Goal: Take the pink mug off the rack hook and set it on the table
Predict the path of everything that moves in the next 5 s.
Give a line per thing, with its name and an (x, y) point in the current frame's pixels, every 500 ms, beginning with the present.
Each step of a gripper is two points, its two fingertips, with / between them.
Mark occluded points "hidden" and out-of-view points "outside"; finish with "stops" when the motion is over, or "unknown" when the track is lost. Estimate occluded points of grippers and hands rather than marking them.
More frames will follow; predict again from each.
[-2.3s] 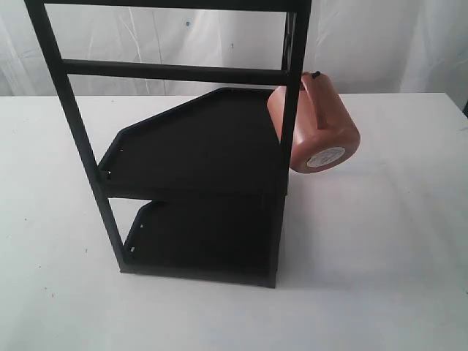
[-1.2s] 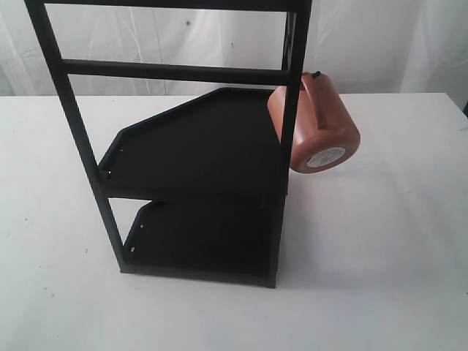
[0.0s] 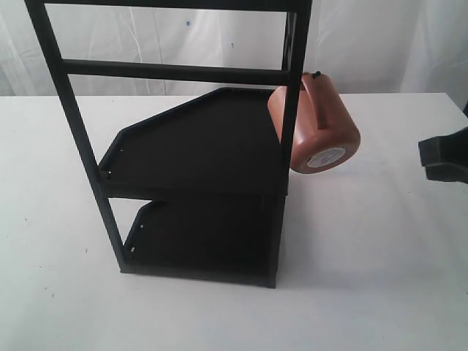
robot's right gripper: (428, 164)/(428, 164) (400, 70)/(400, 70) (342, 76)/(342, 76) (339, 62)/(339, 62) (326, 64)/(326, 64) (314, 84)/(332, 80) (296, 88)/(316, 86) (293, 100)/(312, 98) (294, 100)/(311, 99) (298, 104)/(305, 103) (300, 98)/(304, 98)

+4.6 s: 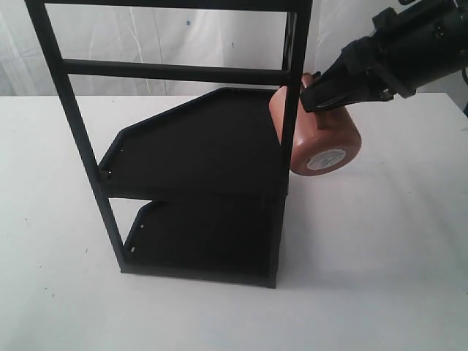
pink mug: (315, 125) (319, 123) (329, 119) (350, 118) (408, 117) (421, 111) (414, 104) (408, 108) (383, 141) (359, 162) (361, 154)
robot's right gripper: (299, 100)/(306, 100) (300, 99)/(304, 98) (301, 98)/(306, 98) (327, 104)/(332, 103) (382, 107)/(388, 105) (396, 126)/(403, 126) (374, 103)/(381, 100) (361, 98)/(367, 96) (335, 146)/(340, 144) (322, 167)/(333, 162) (320, 159)/(324, 157)

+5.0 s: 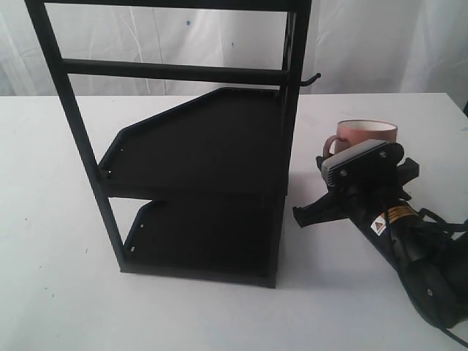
pink mug: (362, 154) (350, 152) (327, 164) (326, 172) (331, 176) stops
robot's right gripper: (320, 160)/(325, 158) (308, 161)/(312, 159) (293, 173)/(296, 170) (293, 181)/(296, 179) (289, 183)/(299, 177) (295, 189)/(306, 184) (353, 210)/(360, 208) (392, 197)/(392, 197) outside outside outside

